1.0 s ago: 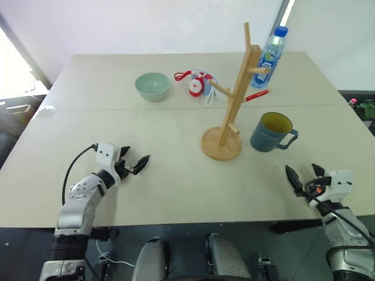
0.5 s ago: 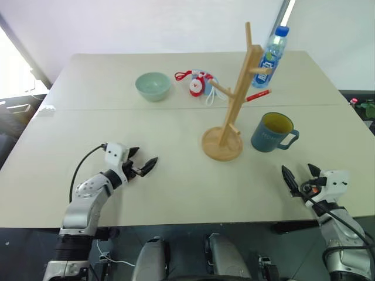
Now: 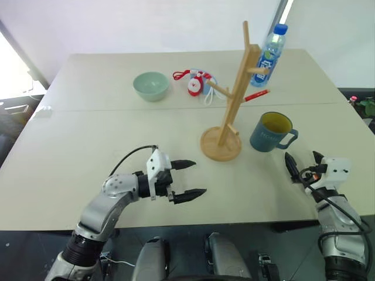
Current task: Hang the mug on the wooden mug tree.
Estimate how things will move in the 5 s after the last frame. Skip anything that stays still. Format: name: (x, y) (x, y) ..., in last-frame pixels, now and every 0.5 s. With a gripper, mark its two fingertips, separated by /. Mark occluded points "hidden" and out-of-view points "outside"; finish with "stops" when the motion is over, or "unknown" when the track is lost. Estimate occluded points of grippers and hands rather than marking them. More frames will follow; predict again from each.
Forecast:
teal mug with yellow interior: (272, 132) (272, 132) (272, 132) (269, 147) (261, 131) (262, 117) (260, 112) (255, 113) (253, 115) (253, 119) (252, 120)
left gripper: (196, 163)/(207, 190) (199, 163)/(209, 190) (199, 160)/(209, 188) (197, 160)/(208, 187) (197, 155)/(207, 181) (193, 153)/(204, 179) (193, 132)/(206, 158) (195, 124)/(208, 151) (195, 122)/(209, 148) (196, 121)/(210, 148) (175, 124)/(191, 143)
right gripper: (285, 152)/(313, 150) (281, 143)/(308, 142) (282, 139)/(289, 137) (284, 143)/(288, 141) (274, 114)/(277, 110) (272, 98)/(275, 94) (269, 94)/(271, 90) (263, 95)/(265, 91) (260, 96)/(262, 92) (255, 101)/(260, 86) (271, 108)/(280, 93)

